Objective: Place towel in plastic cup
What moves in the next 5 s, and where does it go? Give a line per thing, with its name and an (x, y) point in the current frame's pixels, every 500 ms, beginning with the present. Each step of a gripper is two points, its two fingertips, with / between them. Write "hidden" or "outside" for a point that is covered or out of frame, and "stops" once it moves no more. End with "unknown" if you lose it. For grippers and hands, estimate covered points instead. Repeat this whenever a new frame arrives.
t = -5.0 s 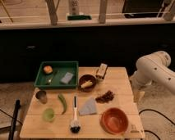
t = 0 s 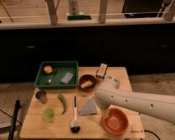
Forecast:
red bowl: (115, 121) (116, 122) (116, 122) (117, 122) (117, 123) (118, 123) stops
robot's right gripper: (105, 118)/(94, 99) (101, 118)/(90, 100) (99, 118)/(88, 102) (99, 119)/(88, 103) (98, 119)/(88, 104) (98, 120)/(88, 104) (98, 119)/(87, 104) (97, 117)/(86, 103) (93, 113)/(88, 106) (90, 108)/(90, 107) (89, 107)/(88, 106)

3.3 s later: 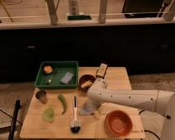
gray towel: (89, 107) (88, 108) (88, 109) (87, 108) (85, 107) (82, 108) (79, 108) (76, 108) (73, 109) (71, 109) (68, 109)
robot's right gripper: (97, 118)/(86, 103) (95, 115)/(87, 104) (91, 109)/(89, 107) (90, 107)/(89, 107) (87, 106)/(86, 105) (85, 106)/(84, 104) (82, 106)/(80, 104) (78, 106)/(76, 104) (73, 106)/(72, 106) (68, 107)/(67, 106) (66, 108)/(65, 107)

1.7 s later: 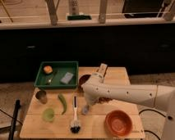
gray towel: (87, 107) (84, 108) (81, 108) (78, 108) (75, 108) (72, 109) (69, 109) (66, 109) (64, 109) (61, 110) (58, 110)
robot's right gripper: (89, 107)/(88, 106) (85, 106)/(84, 105) (83, 106)/(82, 104) (79, 106)/(77, 104) (75, 106)/(74, 105) (71, 107)/(70, 106) (68, 107)/(67, 107) (65, 108)/(64, 107) (62, 108)/(61, 107) (61, 108)/(59, 107) (59, 108)/(58, 107)

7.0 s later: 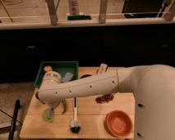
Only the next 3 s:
gray towel: (51, 111) (48, 113) (46, 117) (46, 118) (46, 119) stops
robot's right gripper: (53, 108)/(52, 107) (48, 110)/(47, 110) (46, 115)/(45, 114) (52, 118)/(40, 114) (56, 118)/(36, 112) (56, 118)/(36, 112) (56, 116)/(36, 110)

